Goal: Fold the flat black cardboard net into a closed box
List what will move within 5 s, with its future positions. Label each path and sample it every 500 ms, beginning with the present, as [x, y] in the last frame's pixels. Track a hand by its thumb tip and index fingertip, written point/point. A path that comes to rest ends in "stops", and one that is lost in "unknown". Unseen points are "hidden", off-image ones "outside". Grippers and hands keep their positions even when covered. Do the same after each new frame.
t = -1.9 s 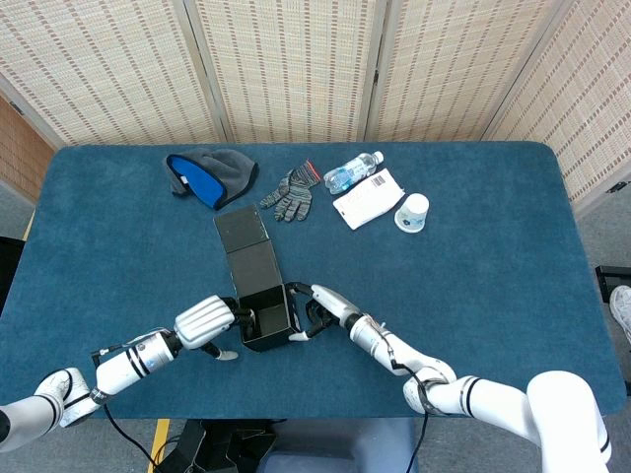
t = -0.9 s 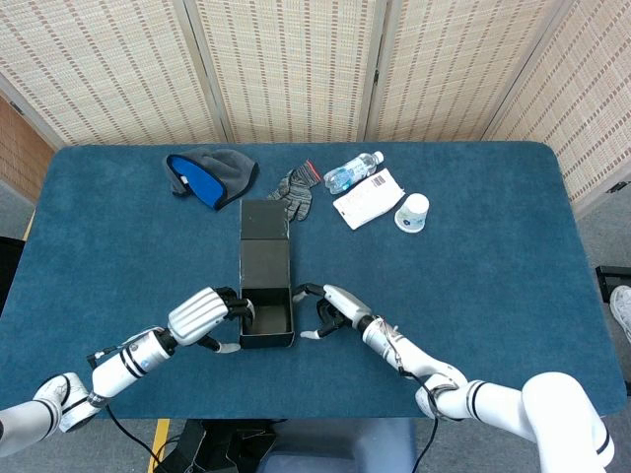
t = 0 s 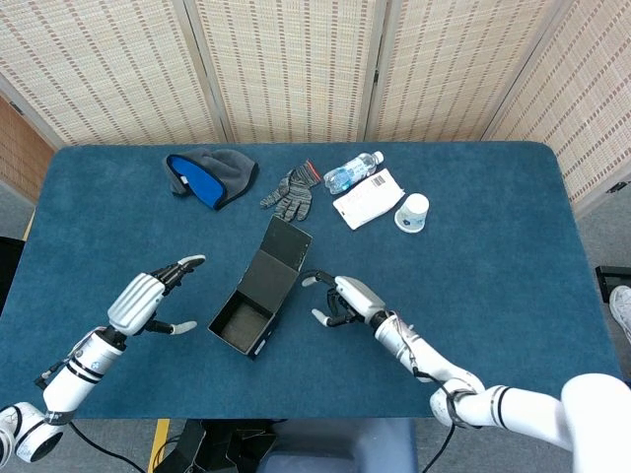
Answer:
left robot hand: [196, 323]/[205, 258] [172, 331]/[175, 266] [192, 336]/[196, 273] [208, 343]/[213, 280] [220, 346]/[225, 285] [238, 348]/[237, 286] [242, 346]/[241, 282] [238, 357]/[244, 293] [234, 365]/[242, 299] [244, 360]/[247, 296] [248, 358]/[248, 296]
right robot hand: [313, 310]/[303, 284] [312, 290]/[304, 262] [293, 271]/[293, 237] [304, 273]/[299, 243] [329, 283]/[320, 255] [339, 288]/[329, 260] [342, 291]/[332, 263] stops

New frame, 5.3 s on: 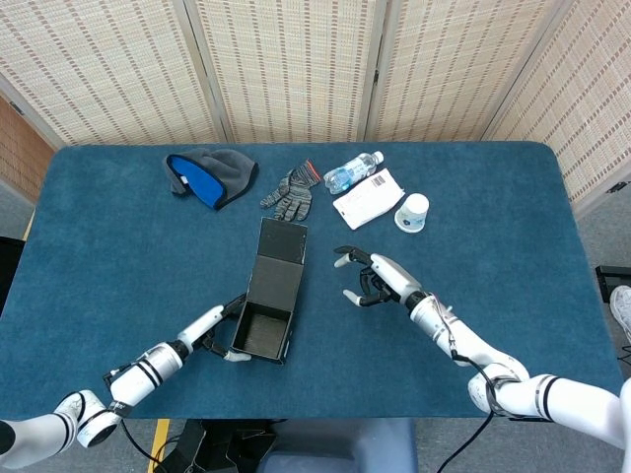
black cardboard box: [271, 293] [266, 292] [257, 280] [262, 277] [267, 284] [263, 301] [260, 307] [258, 309] [258, 315] stops
left robot hand: [250, 357]/[248, 296] [250, 356]/[245, 300] [244, 348]/[236, 290] [248, 346]/[239, 287] [254, 344]/[245, 286] [254, 338]/[245, 283] [253, 337]/[246, 282] [253, 335]/[250, 281] [246, 334]/[254, 283] [246, 334]/[253, 281] [248, 329]/[252, 276]
right robot hand: [344, 291]/[335, 265] [343, 290]/[334, 265] [335, 292]/[328, 260] [307, 284]/[310, 244] [287, 281]/[288, 240] [285, 296]/[266, 244] [284, 313]/[261, 260] [281, 330]/[253, 275] [284, 336]/[256, 282] [282, 335]/[257, 283] [280, 330]/[257, 283]

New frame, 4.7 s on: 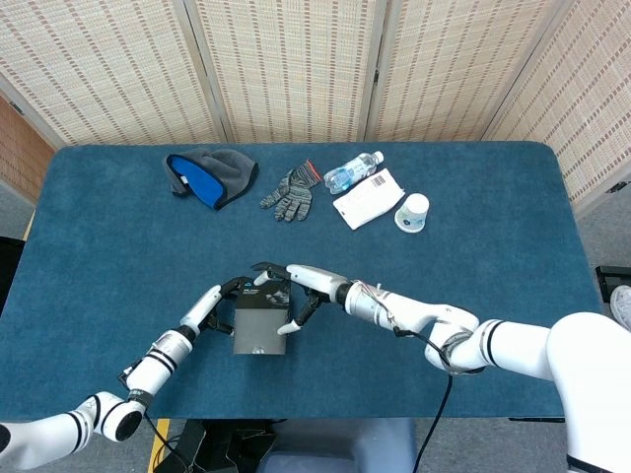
left robot hand: [246, 332]/[252, 280] [248, 326]/[252, 274] [247, 329]/[247, 271] [246, 330]/[245, 268] [247, 329]/[245, 266] [242, 326]/[236, 268] [237, 334]/[222, 275] [226, 333]/[210, 274] [224, 343]/[213, 282] [209, 352]/[204, 290] [198, 355]/[197, 292]
right robot hand: [278, 332]/[255, 283] [281, 329]/[257, 283] [279, 327]/[256, 276] [280, 329]/[254, 280] [283, 327]/[256, 281] [283, 327]/[255, 285] [283, 329]/[253, 287] [278, 329]/[248, 288] [276, 329]/[249, 292] [273, 326]/[252, 296] [272, 321]/[255, 298]

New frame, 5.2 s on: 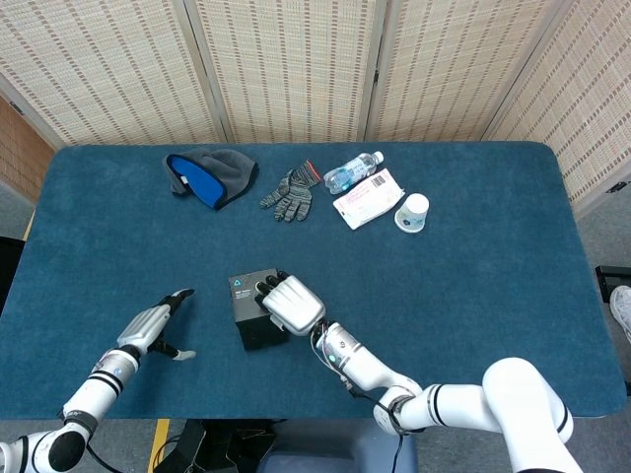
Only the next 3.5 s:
black cardboard box: [257, 309] [257, 307] [256, 303] [257, 296] [259, 299] [261, 304] stops
left robot hand: [195, 354]/[194, 291] [193, 355]/[192, 291] [189, 352]/[187, 289] [186, 349]/[183, 286] [180, 344]/[174, 279] [157, 332]/[141, 265] [114, 314]/[81, 245] [86, 332]/[49, 261]
right robot hand: [271, 318]/[256, 299] [274, 324]/[254, 298] [275, 321]/[255, 298] [276, 317]/[257, 297] [287, 308]/[269, 279] [342, 295]/[330, 256] [443, 294]/[439, 262] [479, 307]/[476, 276]

